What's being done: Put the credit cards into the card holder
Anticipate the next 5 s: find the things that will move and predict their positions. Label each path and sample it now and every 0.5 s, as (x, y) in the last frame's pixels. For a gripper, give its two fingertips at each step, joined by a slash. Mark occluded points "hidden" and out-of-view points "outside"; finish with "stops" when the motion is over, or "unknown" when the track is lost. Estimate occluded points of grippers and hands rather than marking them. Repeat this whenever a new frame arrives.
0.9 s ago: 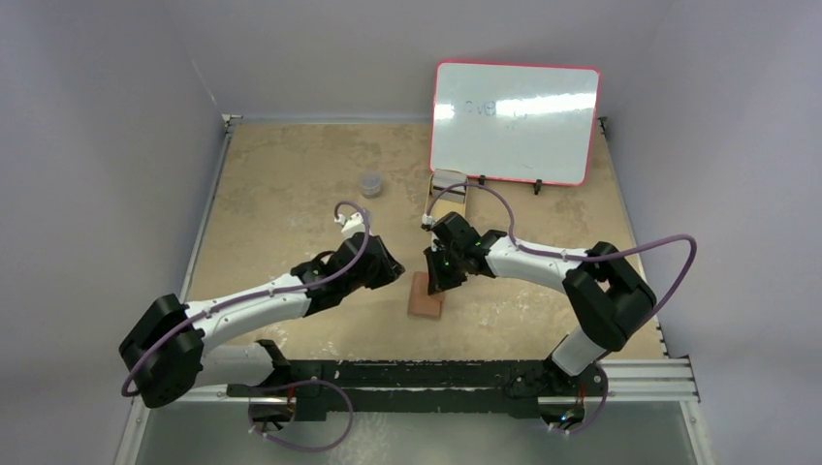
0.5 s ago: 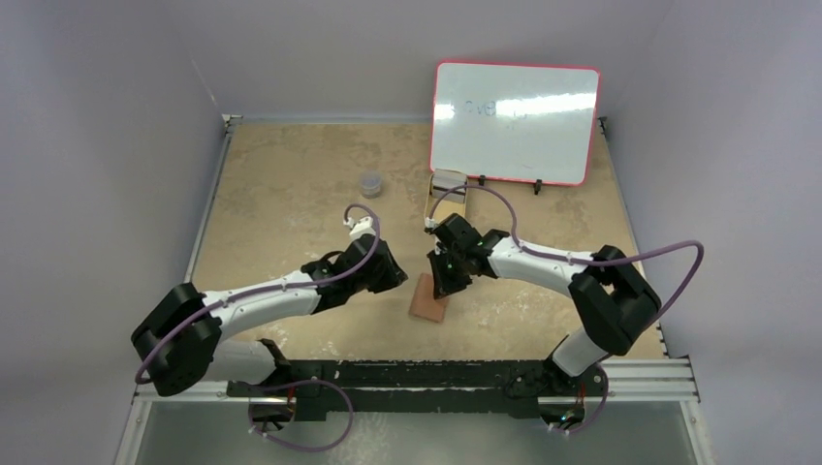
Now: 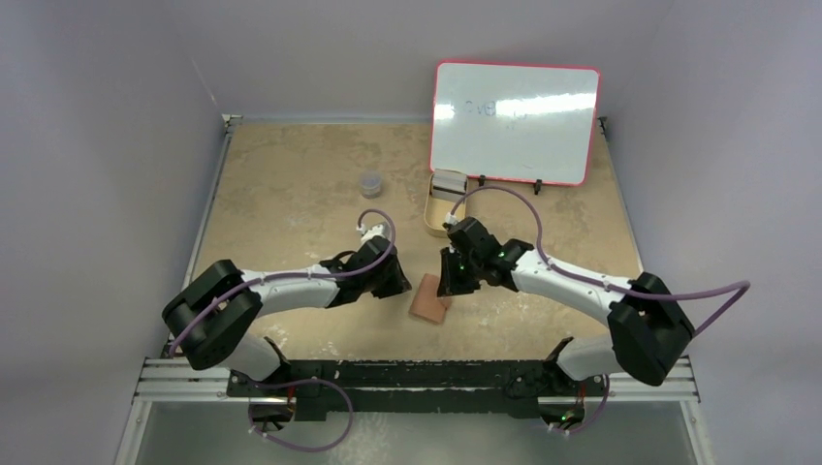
robot's left gripper: (405, 287)/(410, 286) (411, 290)/(416, 289) (415, 290)/(419, 289) (414, 295)/(417, 293) stops

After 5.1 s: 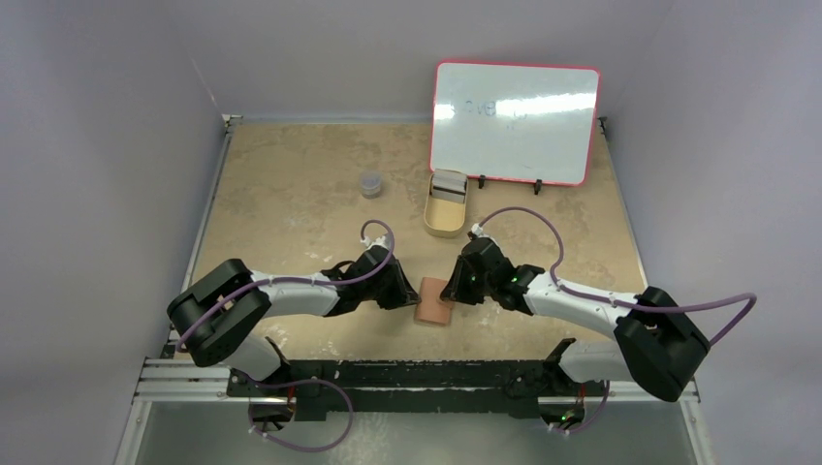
robot's left gripper: (416, 300)/(420, 298) (417, 300)/(420, 299) (417, 300)/(420, 299) (417, 300)/(420, 299) (417, 300)/(420, 299) (417, 300)/(420, 299) (417, 300)/(420, 299) (417, 300)/(420, 299) (416, 300)/(419, 299) (408, 296)/(414, 295) (370, 241)/(392, 236)
robot's right gripper: (442, 295)/(444, 295) (442, 297)/(444, 298) (441, 299)/(443, 299) (445, 294)/(448, 295) (445, 299)/(447, 299) (442, 298)/(444, 299) (441, 297)/(443, 298) (441, 297)/(442, 297) (438, 298)/(439, 298) (437, 294)/(439, 294) (444, 238)/(466, 239)

